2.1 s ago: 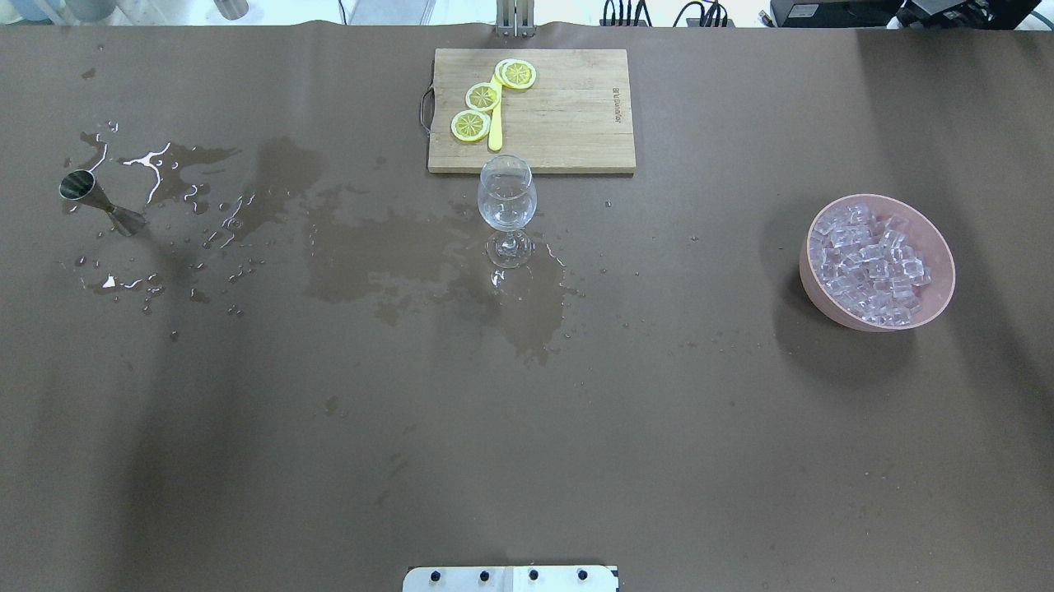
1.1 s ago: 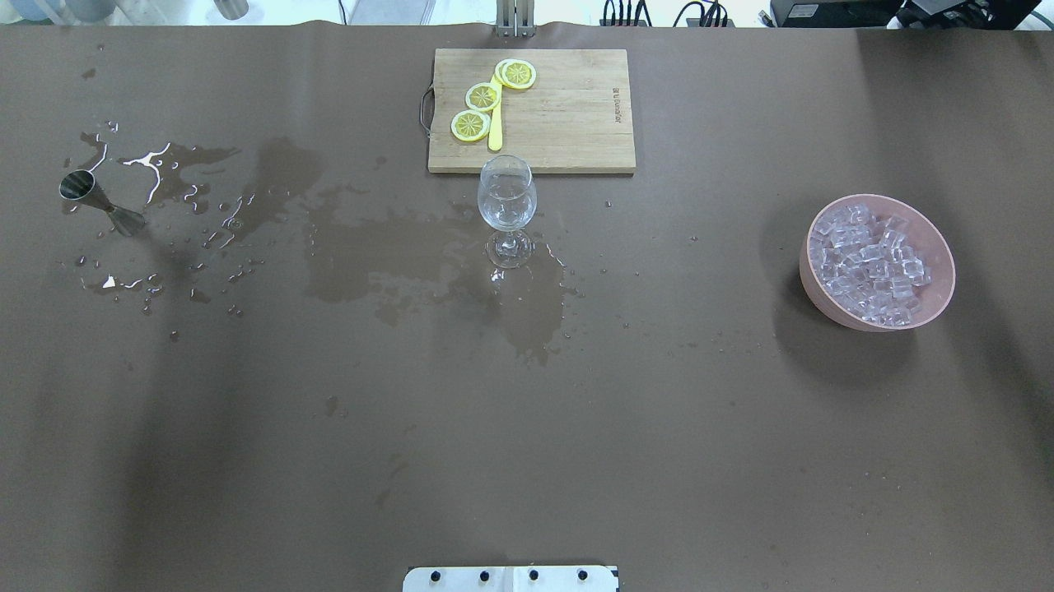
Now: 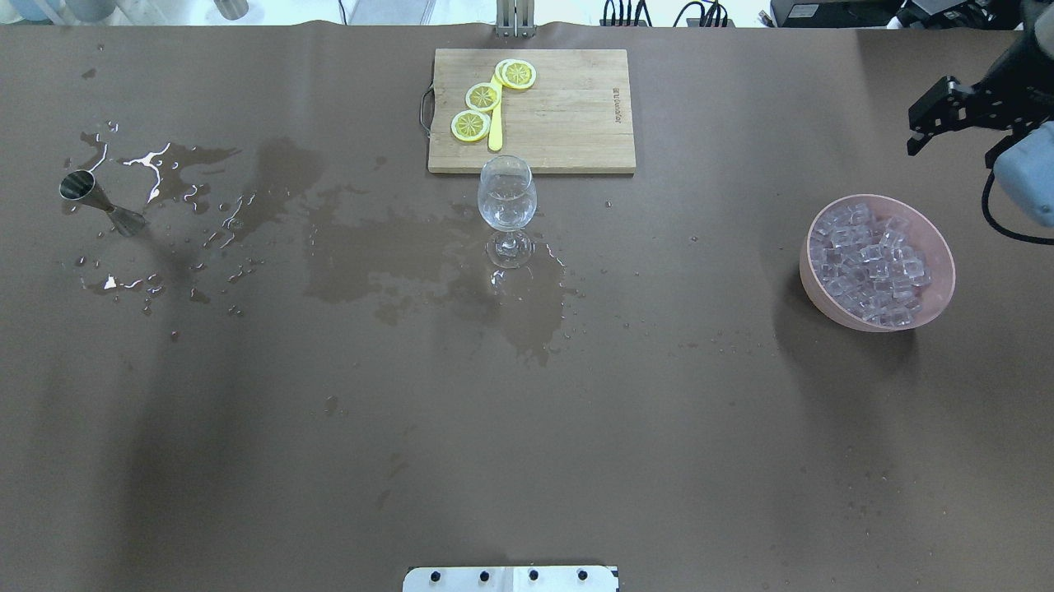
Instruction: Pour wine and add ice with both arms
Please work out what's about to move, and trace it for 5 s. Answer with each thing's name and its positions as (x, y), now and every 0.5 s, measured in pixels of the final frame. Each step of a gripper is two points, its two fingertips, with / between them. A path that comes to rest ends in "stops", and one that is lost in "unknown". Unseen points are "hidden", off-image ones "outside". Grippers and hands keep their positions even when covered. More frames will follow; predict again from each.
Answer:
robot's left gripper: outside outside outside outside (2, 195)/(51, 196) (53, 203)/(102, 205) (58, 193)/(110, 197) (63, 184)/(118, 190) (79, 194)/(133, 200) (89, 209)/(144, 216) (82, 202)/(139, 209)
robot's right gripper: (918, 150)/(990, 163) (881, 194)/(949, 206) (881, 228)/(948, 239) (864, 251)/(925, 262) (870, 263)/(930, 274) (868, 275)/(923, 284) (868, 279)/(920, 288) (877, 281)/(914, 287) (877, 277)/(906, 282) (880, 267)/(897, 271) (883, 255)/(900, 259)

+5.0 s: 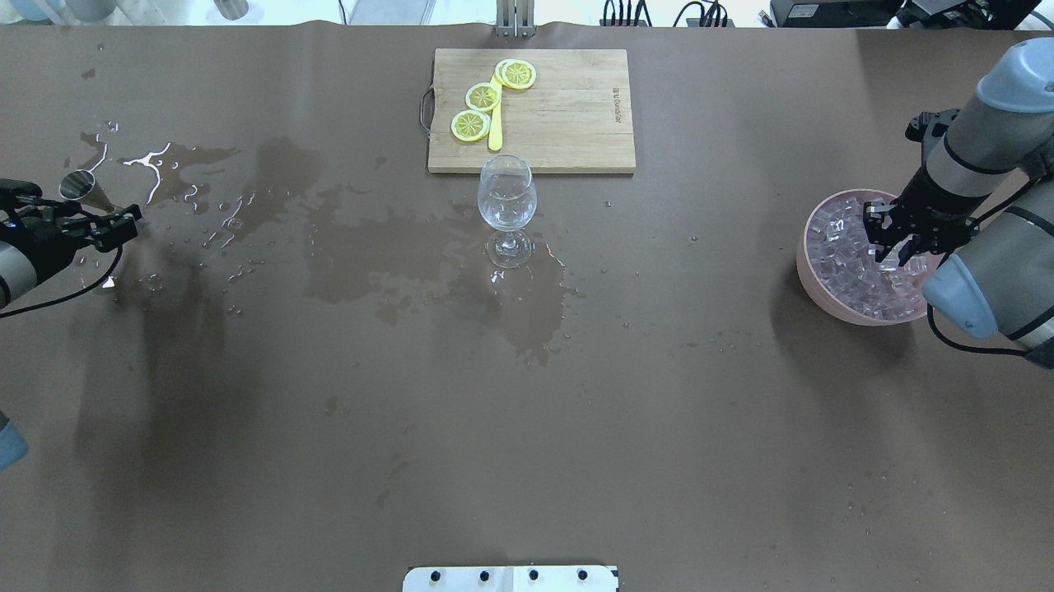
clear ice cube: (889, 260) (896, 233) (909, 200) (926, 161) (941, 133) (944, 126) (940, 128) (949, 121) stops
robot's left gripper: (83, 203)/(139, 210) (77, 203)/(134, 209) (87, 211)/(144, 218) (94, 212)/(149, 218) (98, 212)/(146, 218) (104, 211)/(145, 216) (108, 210)/(144, 214) (109, 207)/(144, 211) (102, 202)/(138, 206) stops
robot's right gripper: (883, 256)/(900, 260) (891, 231)/(908, 235) (901, 197)/(919, 201) (920, 156)/(938, 161) (936, 126)/(955, 132) (938, 119)/(957, 125) (933, 122)/(952, 128) (943, 114)/(962, 120) stops

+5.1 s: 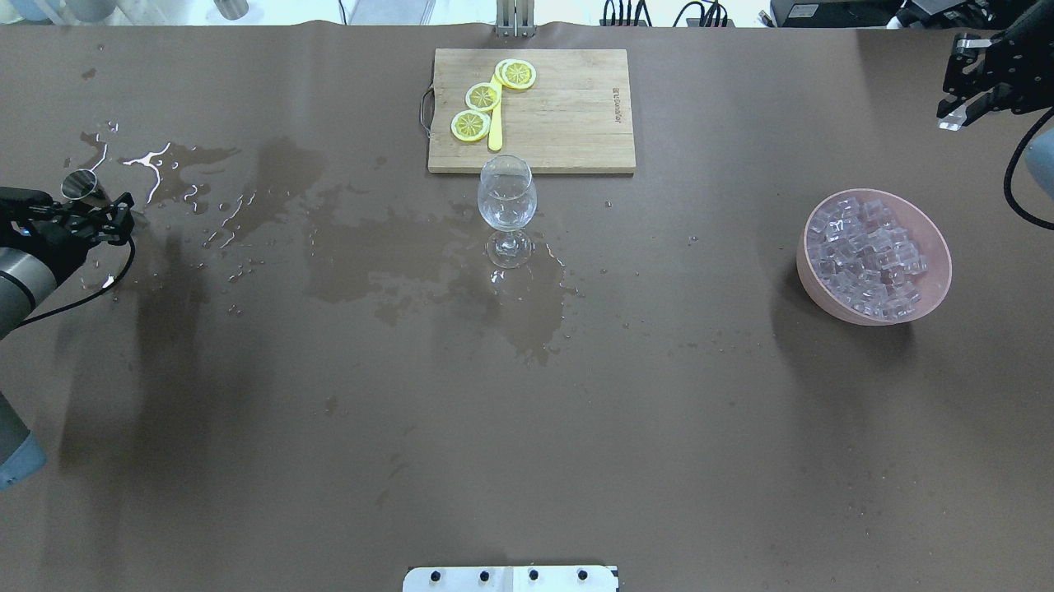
steel jigger: (100, 202) (103, 200) (107, 197) (106, 193) (114, 184) (155, 145) (211, 101) (309, 128) (376, 156) (424, 168) (451, 171)
clear ice cube: (950, 120) (951, 120) (954, 118) (956, 118) (959, 115) (965, 112) stops
robot's left gripper: (99, 194)/(132, 198) (106, 193)/(133, 196) (112, 191)/(134, 193) (115, 192)/(129, 193) (123, 187)/(136, 188) (168, 143)/(180, 144) (225, 102)/(238, 103) (331, 133)/(343, 134) (385, 154)/(398, 156) (430, 163)/(444, 169) (447, 160)/(460, 170)
robot's right gripper: (945, 113)/(964, 119) (945, 112)/(964, 118) (947, 111)/(966, 117) (949, 110)/(968, 116) (952, 108)/(971, 115) (958, 105)/(977, 111) stops

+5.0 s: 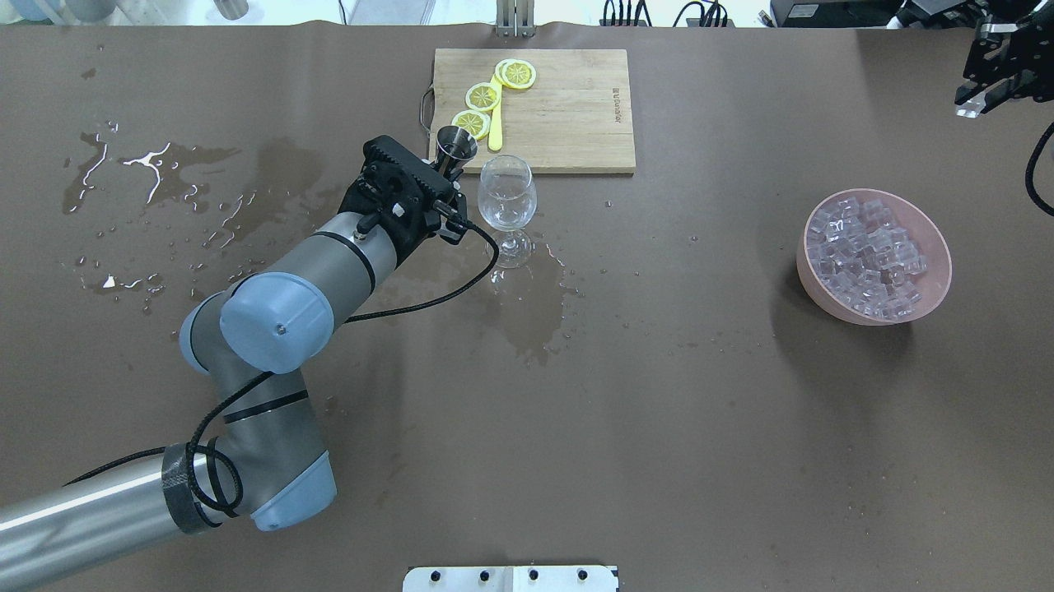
steel jigger: (451, 171) (448, 161) (442, 150) (446, 154) (451, 159) (453, 157) (451, 150) (449, 143) (446, 139) stops
clear ice cube: (968, 107) (966, 100) (952, 88) (929, 82) (906, 75) (870, 72) (833, 68) (794, 71) (759, 71) (731, 66) (716, 57)
robot's left gripper: (446, 160)/(459, 170) (446, 145)/(458, 156) (435, 129)/(446, 141) (431, 123)/(442, 136) (442, 140)/(452, 153) (445, 140)/(454, 154) (444, 132)/(452, 146) (441, 130)/(447, 145) (440, 124)/(446, 139) (436, 120)/(441, 135) (433, 115)/(436, 130)
robot's right gripper: (962, 99)/(981, 106) (962, 92)/(981, 99) (947, 79)/(966, 85) (932, 70)/(951, 77) (902, 65)/(921, 71) (862, 62)/(880, 67) (827, 62)/(846, 67) (789, 58)/(807, 63) (752, 63)/(770, 68) (725, 53)/(743, 58) (712, 44)/(731, 48)

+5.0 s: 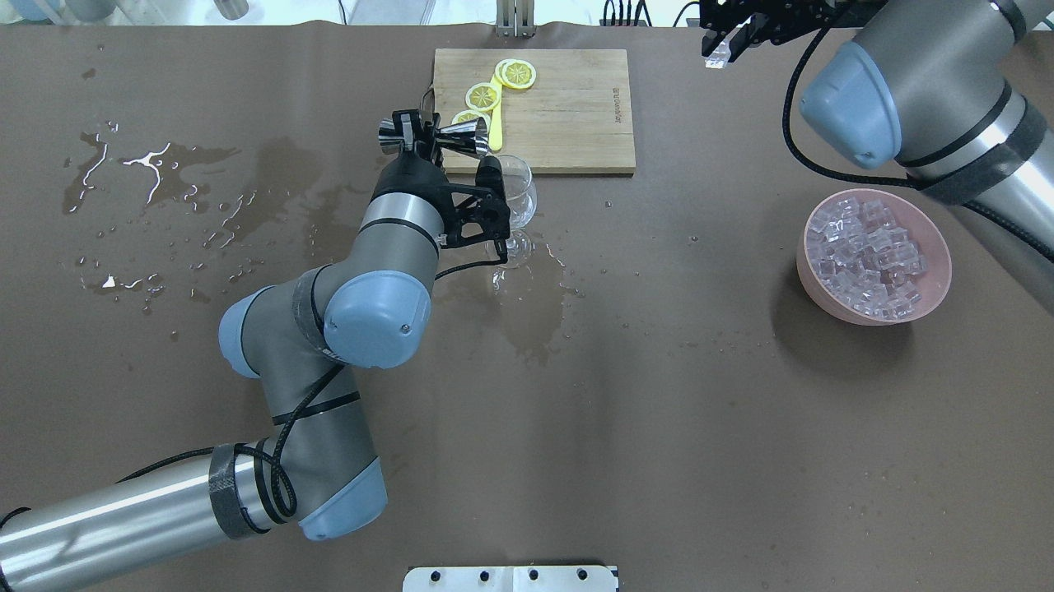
steel jigger: (440, 135) (443, 141) (446, 147) (430, 148) (396, 145) (361, 142) (289, 160) (211, 166) (133, 171) (101, 183) (87, 190)
clear ice cube: (716, 58) (703, 44) (690, 31) (667, 33) (634, 50) (601, 66) (523, 96) (508, 127) (498, 157) (494, 165) (498, 177)
robot's left gripper: (433, 115)/(436, 130) (434, 119)/(437, 134) (439, 122)/(440, 137) (451, 118)/(452, 133) (425, 101)/(431, 117) (361, 119)/(372, 133) (296, 142)/(308, 154) (228, 170)/(240, 179) (145, 171)/(157, 178) (114, 182)/(126, 187) (103, 191)/(114, 196)
robot's right gripper: (713, 44)/(732, 49) (701, 28)/(719, 33) (697, 24)/(715, 29) (673, 12)/(692, 17) (653, 20)/(672, 25) (604, 54)/(623, 58) (548, 90)/(566, 93) (518, 119)/(536, 121) (520, 142)/(538, 144) (516, 149)/(534, 151) (506, 146)/(546, 149)

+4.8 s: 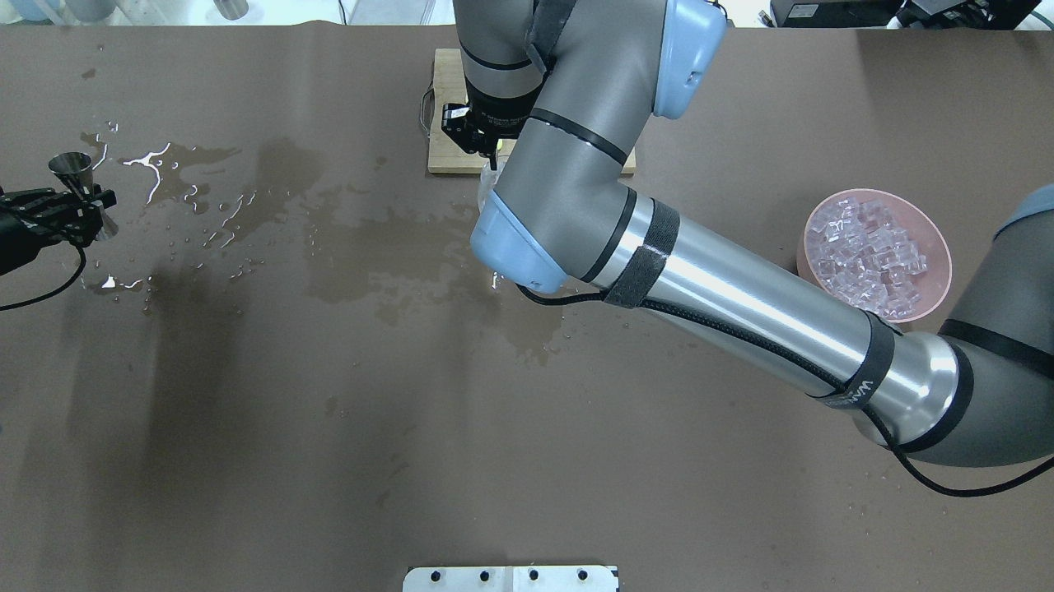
steel jigger: (87, 191) (86, 188) (91, 187) (100, 185) (110, 181) (115, 179) (117, 178) (117, 178) (119, 181) (129, 184) (134, 183)
clear ice cube: (494, 168) (506, 197) stops
robot's left gripper: (104, 190)/(115, 195) (103, 186)/(114, 191) (104, 188)/(116, 193) (115, 186)/(127, 191) (130, 178)/(141, 183) stops
robot's right gripper: (514, 149)/(537, 151) (501, 125)/(569, 131) (629, 66)/(701, 73) (823, 50)/(895, 50) (992, 95)/outside outside outside outside stops

